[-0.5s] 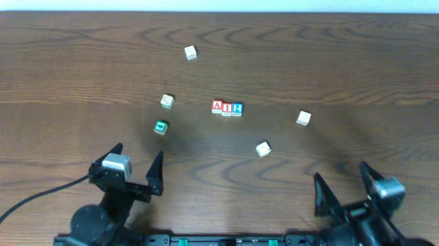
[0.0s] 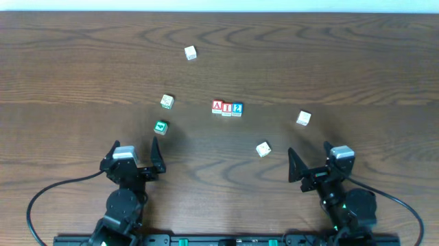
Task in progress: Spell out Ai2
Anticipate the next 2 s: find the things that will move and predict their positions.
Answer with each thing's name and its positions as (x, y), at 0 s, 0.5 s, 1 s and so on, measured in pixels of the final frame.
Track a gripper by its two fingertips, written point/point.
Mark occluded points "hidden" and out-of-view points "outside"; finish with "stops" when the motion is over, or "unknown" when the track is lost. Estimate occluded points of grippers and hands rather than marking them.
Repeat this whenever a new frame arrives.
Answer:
robot's left gripper: (119, 142)/(153, 139) (117, 144)/(151, 140) (109, 145)/(143, 138) (80, 151)/(113, 136) (80, 151)/(113, 136)
robot's right gripper: (291, 150)/(323, 144) (294, 148)/(327, 144) (297, 147)/(330, 143) (307, 144)/(340, 143) (308, 144)/(341, 143)

